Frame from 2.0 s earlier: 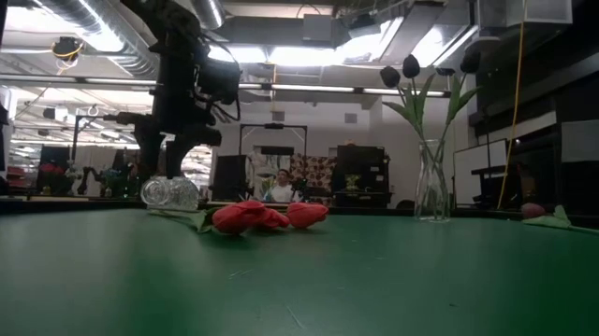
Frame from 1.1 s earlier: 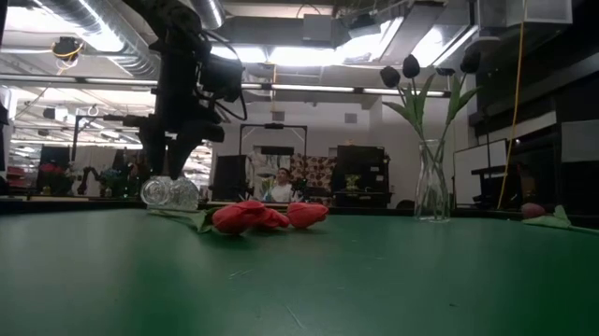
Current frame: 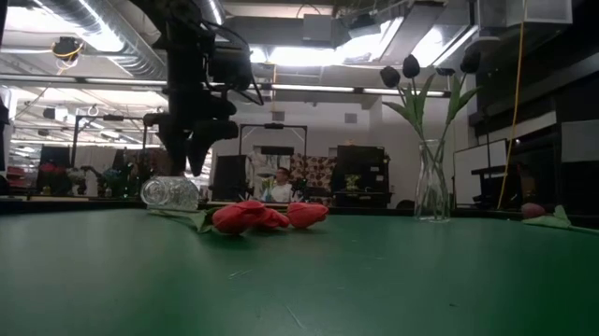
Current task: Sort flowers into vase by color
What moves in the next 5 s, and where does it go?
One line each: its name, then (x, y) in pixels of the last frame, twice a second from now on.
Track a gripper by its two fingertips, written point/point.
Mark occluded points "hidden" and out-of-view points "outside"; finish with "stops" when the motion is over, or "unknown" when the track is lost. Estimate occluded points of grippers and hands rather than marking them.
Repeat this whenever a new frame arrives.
textured glass vase: (170, 193) (170, 193) (170, 193) (171, 193) (173, 193) (175, 189) (166, 163) (153, 136) (155, 119) (174, 129) (183, 145)
robot's left gripper: (183, 170)/(195, 174) (188, 176)/(208, 177) (148, 174)/(175, 180) (148, 188)/(174, 192) (150, 204)/(171, 206) (155, 205)/(174, 205) (131, 157)/(148, 159) (120, 125)/(141, 122) (137, 73)/(170, 70) (157, 98)/(185, 94) (176, 118)/(200, 116)

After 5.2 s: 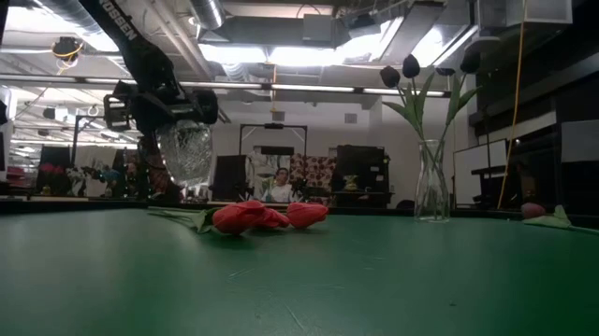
textured glass vase: (183, 147) (195, 165) (200, 176) (215, 179) stops
robot's left gripper: (178, 118)/(202, 116) (194, 134)/(215, 133) (195, 147)/(217, 147) (213, 140)/(235, 134) (236, 104)/(250, 91) (233, 26)/outside (185, 35)/(195, 15) (151, 115)/(157, 105) (181, 164)/(183, 159) (184, 208)/(180, 210) (187, 209)/(173, 213)

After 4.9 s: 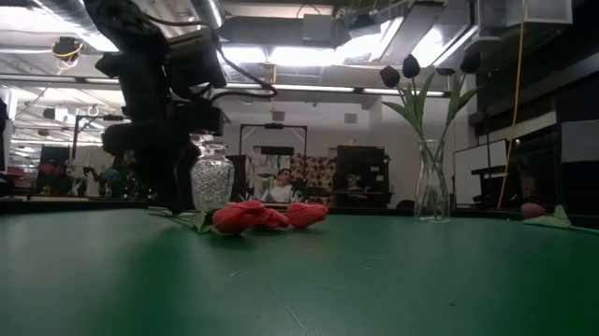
red tulip: (215, 219) (215, 219) (213, 219) (216, 219) (246, 204) (266, 111) (262, 65) (250, 45) (238, 31) (232, 51) (230, 67)
red tulip: (238, 217) (238, 217) (238, 217) (239, 217) (216, 216) (208, 216) stops
red tulip: (260, 215) (260, 215) (260, 215) (262, 215) (244, 213) (238, 212) stops
robot's left gripper: (188, 209)/(178, 212) (193, 207)/(183, 210) (196, 213)/(186, 215) (190, 228)/(180, 231) (189, 218)/(189, 218) (241, 128)/(241, 128) (260, 44)/(260, 44) (250, 47)/(250, 47) (238, 52)/(238, 52) (232, 72)/(232, 72) (234, 93)/(234, 93)

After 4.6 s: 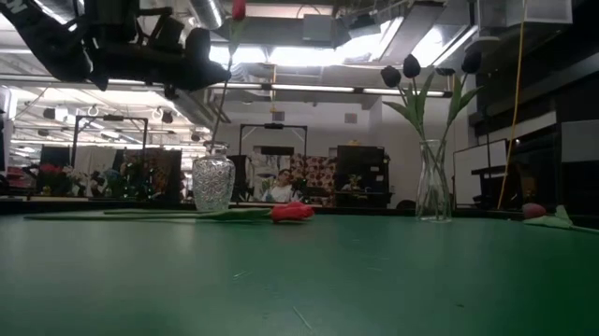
red tulip: (230, 56) (230, 71) (230, 86) (229, 101) (232, 105) stops
robot's left gripper: (231, 75)/(231, 75) (229, 100)/(229, 100) (221, 98)/(221, 98) (226, 118)/(226, 118) (220, 130)/(224, 127) (217, 130)/(224, 125) (212, 107)/(218, 98) (181, 158)/(188, 149) (174, 176)/(179, 171) (168, 193)/(170, 190) (174, 185)/(175, 186)

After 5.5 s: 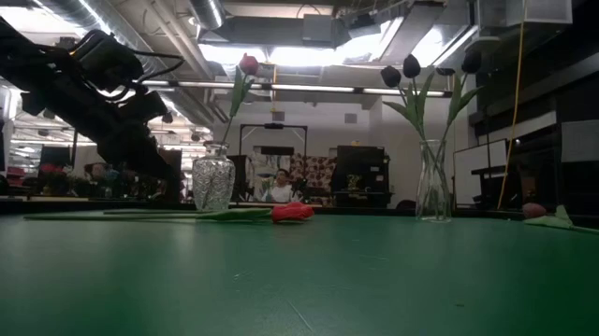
red tulip: (238, 212) (238, 212) (238, 212) (238, 212) (237, 212) (237, 213) (263, 167) (264, 76) (249, 38) (239, 16) (221, 15)
robot's left gripper: (180, 180)/(180, 181) (178, 201)/(178, 204) (190, 196)/(191, 199) (189, 204)/(189, 207) (192, 215)/(191, 218) (192, 217)/(192, 217) (220, 190)/(220, 189) (259, 87)/(259, 87) (233, 54)/(233, 54) (234, 53)/(234, 53) outside

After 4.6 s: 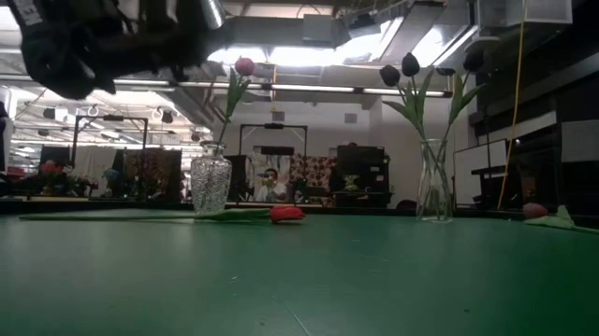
red tulip: (237, 11) (217, 16) (198, 21) (185, 21) (180, 20) (178, 20) (174, 18) (173, 19) (172, 21) (183, 25) (188, 28)
robot's left gripper: (234, 37)/(234, 37) outside outside outside outside outside outside outside outside outside outside
robot's right gripper: outside outside outside outside outside outside outside outside outside outside/(268, 2) outside

